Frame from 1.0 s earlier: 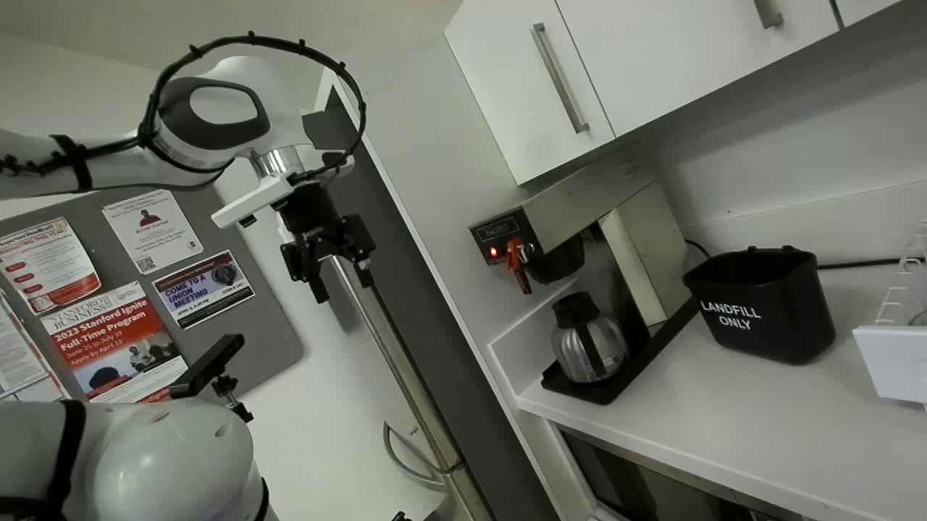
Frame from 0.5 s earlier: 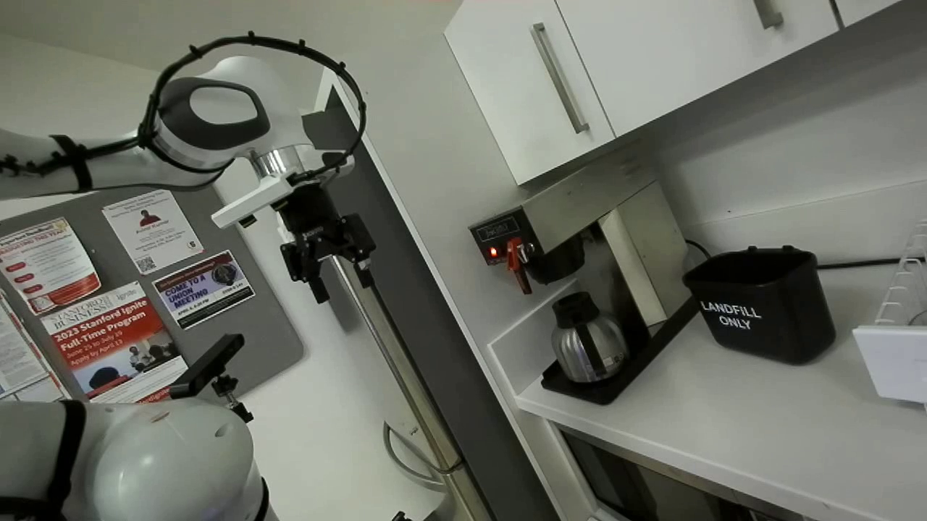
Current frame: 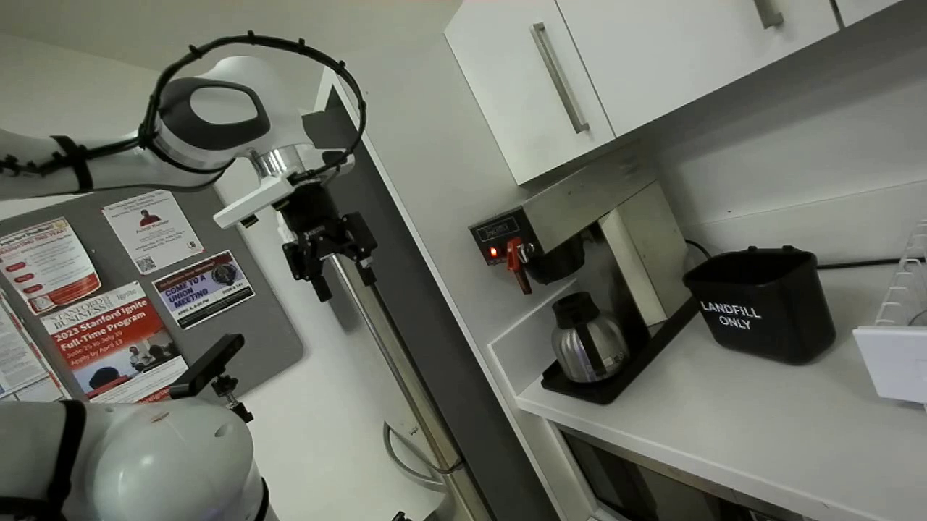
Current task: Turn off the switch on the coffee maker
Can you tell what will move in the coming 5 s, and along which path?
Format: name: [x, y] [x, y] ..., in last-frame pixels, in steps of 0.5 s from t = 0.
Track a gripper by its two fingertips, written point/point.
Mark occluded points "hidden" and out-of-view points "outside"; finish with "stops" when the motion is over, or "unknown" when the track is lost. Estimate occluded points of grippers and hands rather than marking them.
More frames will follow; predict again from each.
gripper: [372, 283]/[331, 298] [425, 260]/[392, 281] [464, 262]/[449, 271] [464, 271]/[461, 272] [469, 265]/[469, 265] [476, 257]/[476, 257] [482, 260]/[482, 260] [484, 258]/[483, 258] stops

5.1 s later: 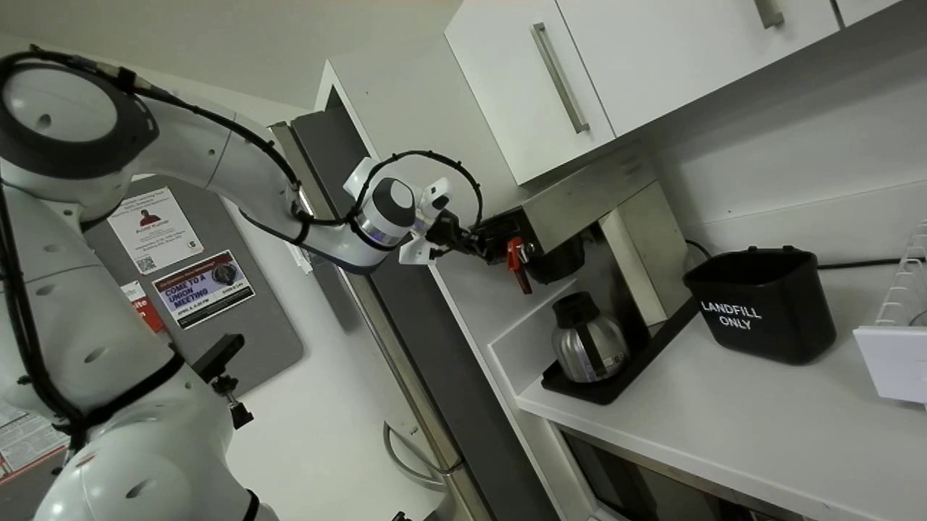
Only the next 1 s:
gripper: [491, 256]/[490, 256] [478, 260]/[478, 260] [445, 254]/[445, 254]

